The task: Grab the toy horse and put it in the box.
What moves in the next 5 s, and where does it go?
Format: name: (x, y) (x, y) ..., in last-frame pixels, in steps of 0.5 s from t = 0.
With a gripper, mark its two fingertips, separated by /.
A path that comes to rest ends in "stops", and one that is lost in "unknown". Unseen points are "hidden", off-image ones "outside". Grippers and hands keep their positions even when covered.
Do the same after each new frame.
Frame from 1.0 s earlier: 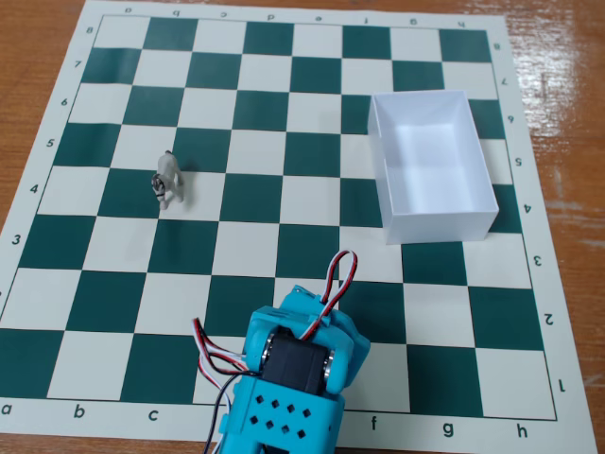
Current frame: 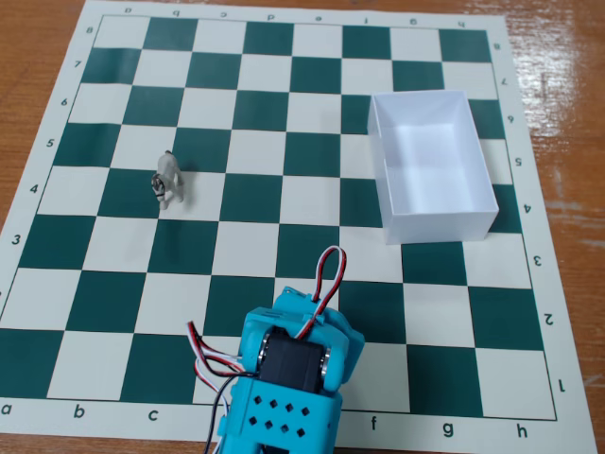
gripper: outside outside outside (249, 357)/(249, 356) (199, 272)/(192, 231) (196, 265)/(189, 222) (200, 266)/(194, 224) (198, 255)/(197, 252) (211, 249)/(211, 246) (274, 240)/(275, 237) (335, 247)/(337, 244)

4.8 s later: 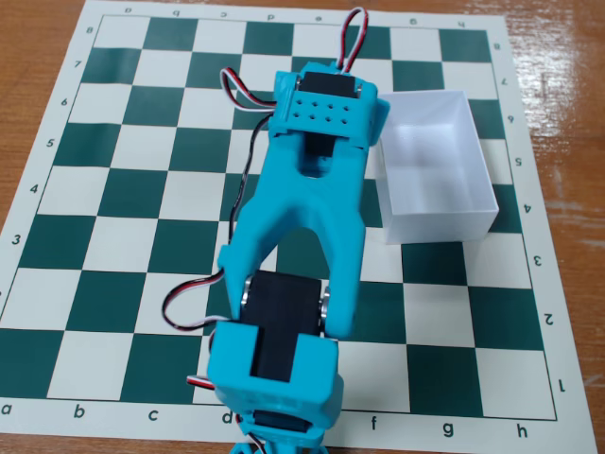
gripper: (311, 244)/(312, 242) (373, 256)/(375, 253) (397, 245)/(399, 243) (375, 249)/(390, 226) (316, 341)/(319, 335) outside outside outside stops

